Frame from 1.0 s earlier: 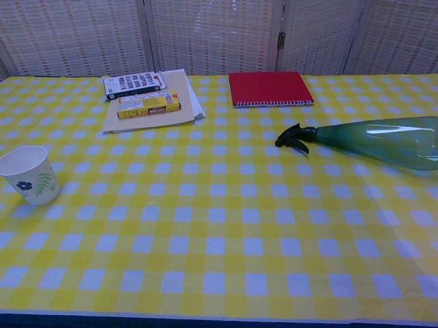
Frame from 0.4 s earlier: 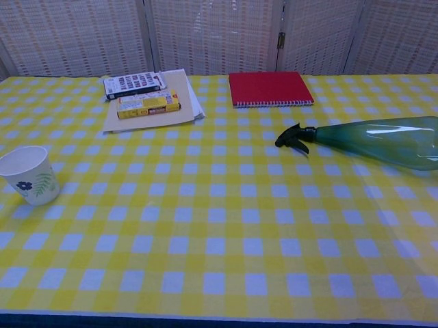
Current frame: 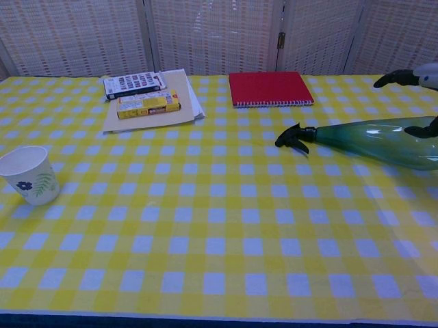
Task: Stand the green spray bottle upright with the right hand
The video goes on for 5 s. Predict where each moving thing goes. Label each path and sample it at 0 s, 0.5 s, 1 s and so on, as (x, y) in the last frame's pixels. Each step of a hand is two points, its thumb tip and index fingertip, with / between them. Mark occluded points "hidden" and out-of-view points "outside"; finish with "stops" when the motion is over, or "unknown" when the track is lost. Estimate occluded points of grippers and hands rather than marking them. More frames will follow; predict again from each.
green spray bottle: (376, 141) (376, 141) (376, 141) (374, 137) (364, 121) (358, 94) (371, 75) (378, 100) (388, 117) (400, 126) (408, 131)
right robot hand: (404, 130)/(374, 86) (337, 148)/(313, 115) (335, 156)/(318, 124) (339, 148)/(325, 116) (326, 118)/(325, 85) (322, 72)/(330, 41) (351, 34)/(349, 21) (360, 65)/(367, 27) (373, 81)/(379, 45) (384, 95)/(388, 56) (396, 99)/(396, 61)

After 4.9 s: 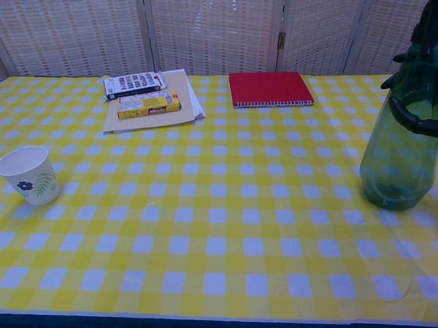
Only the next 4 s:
green spray bottle: (406, 130) (416, 138) (425, 145) (433, 154) (431, 152) (432, 152) (434, 156) (429, 150) (428, 149)
right robot hand: (391, 98)/(393, 59) (415, 104)/(407, 68) outside outside outside outside outside outside outside

